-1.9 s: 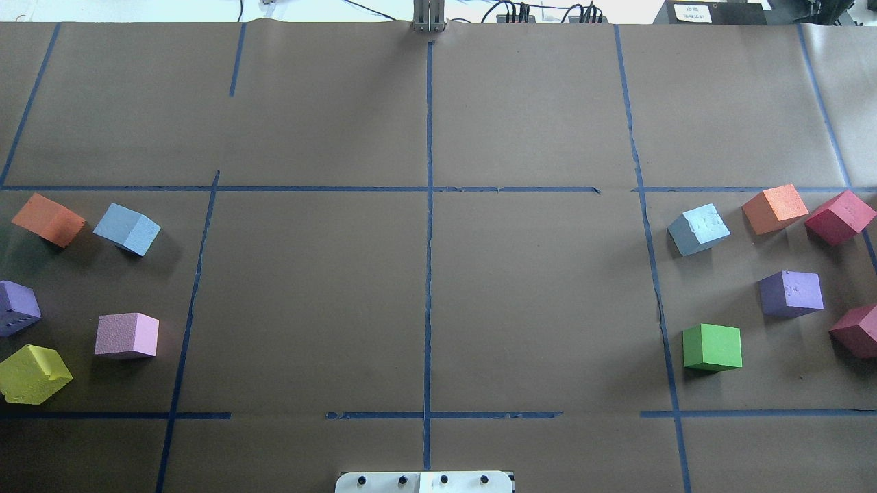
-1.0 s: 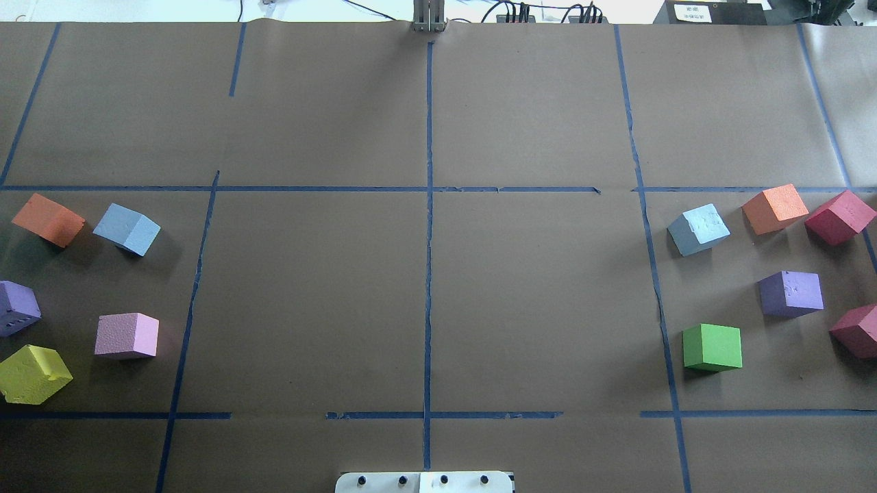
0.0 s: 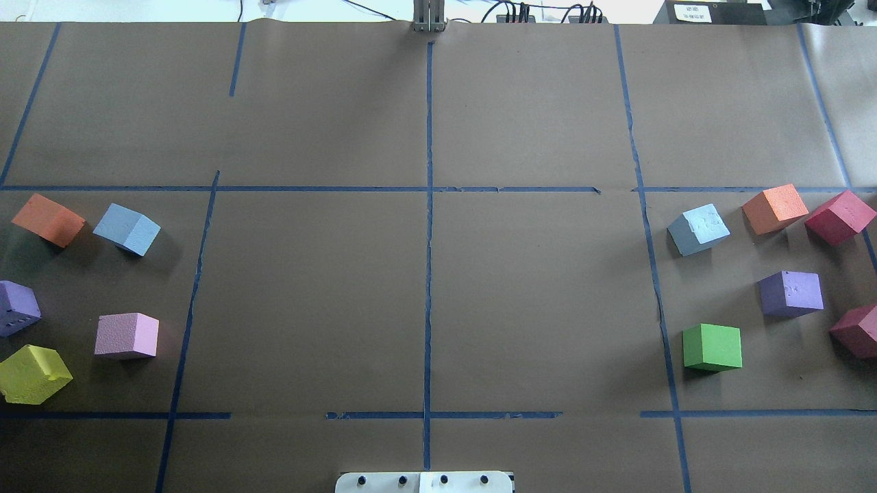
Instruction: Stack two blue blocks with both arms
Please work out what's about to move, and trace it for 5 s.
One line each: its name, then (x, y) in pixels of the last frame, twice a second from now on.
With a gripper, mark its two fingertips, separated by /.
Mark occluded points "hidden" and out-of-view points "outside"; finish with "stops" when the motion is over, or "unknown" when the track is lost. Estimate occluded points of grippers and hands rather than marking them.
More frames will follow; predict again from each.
light blue block: (699, 229) (699, 229) (699, 229) (699, 229) (699, 229) (691, 223) (613, 207) (507, 213) (441, 236) (437, 242) (433, 248)
robot's right gripper: (849, 183)/outside (764, 189)/(811, 186) (695, 207)/(742, 204) (681, 223)/(728, 215) (679, 238)/(723, 226) (683, 241)/(711, 232) (596, 218)/(626, 215) (452, 218)/(483, 224) (426, 242)/(455, 249) (419, 258)/(448, 262) (404, 248)/(452, 255)

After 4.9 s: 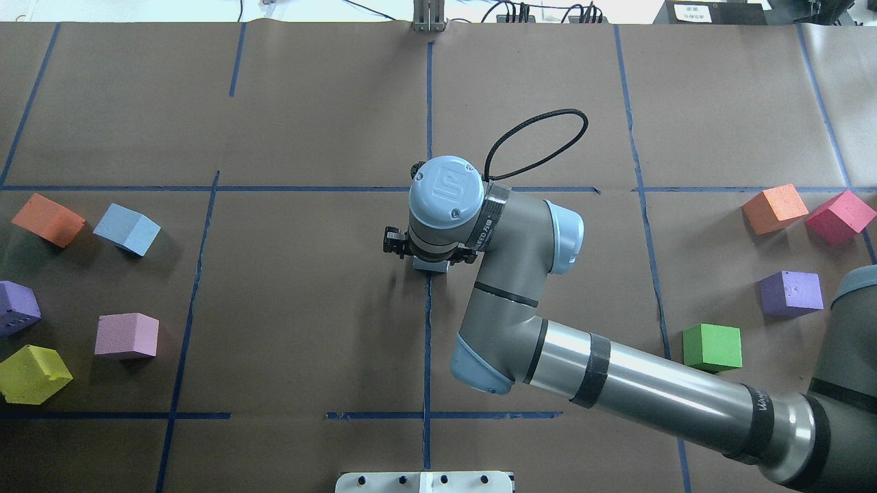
light blue block: (127, 229) (127, 229) (127, 229) (127, 229) (127, 229) (138, 224) (176, 196) (308, 196) (393, 207) (413, 219) (426, 230)
robot's left gripper: outside outside/(43, 206) (80, 199)/(124, 215) (96, 216)/(139, 233) (104, 230)/(146, 247) (116, 238)/(149, 252) (166, 210)/(195, 218) (296, 215)/(330, 221) (377, 222)/(410, 228) (402, 239)/(435, 244) (413, 246)/(445, 251)
robot's right gripper: (407, 252)/(450, 258) (468, 204)/(522, 216) (541, 199)/(594, 211) (550, 204)/(603, 214) (552, 207)/(604, 217) (553, 208)/(605, 218) (568, 200)/(621, 207) (641, 181)/(695, 183) (700, 174)/(754, 173) stops

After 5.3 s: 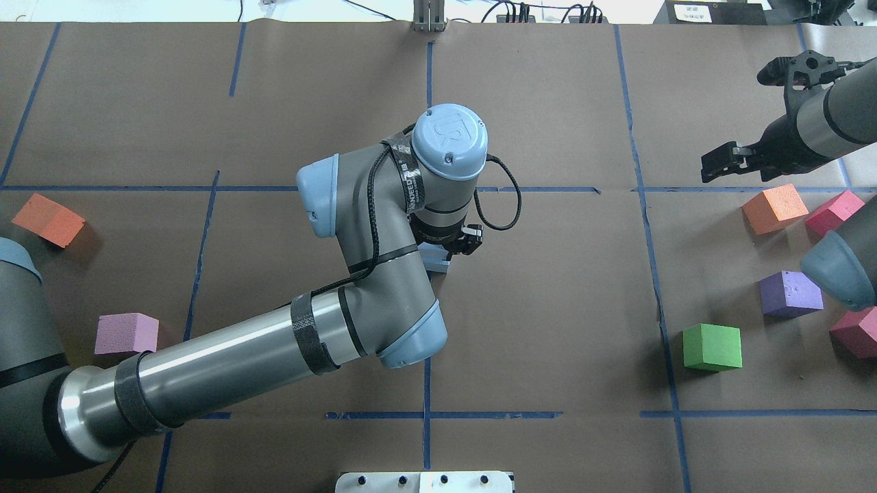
robot's left gripper: (414, 251)/(447, 256) (418, 254)/(451, 259) (424, 253)/(457, 258) (420, 252)/(456, 258) (412, 248)/(464, 256) (365, 196)/(424, 203) (154, 147)/(211, 162) outside outside outside outside
robot's right gripper: (704, 177)/(759, 176) (704, 178)/(759, 177) (704, 178)/(759, 177) (704, 178)/(759, 177) (705, 179)/(759, 178) (717, 171)/(771, 169) (813, 137)/(864, 133) outside outside outside outside

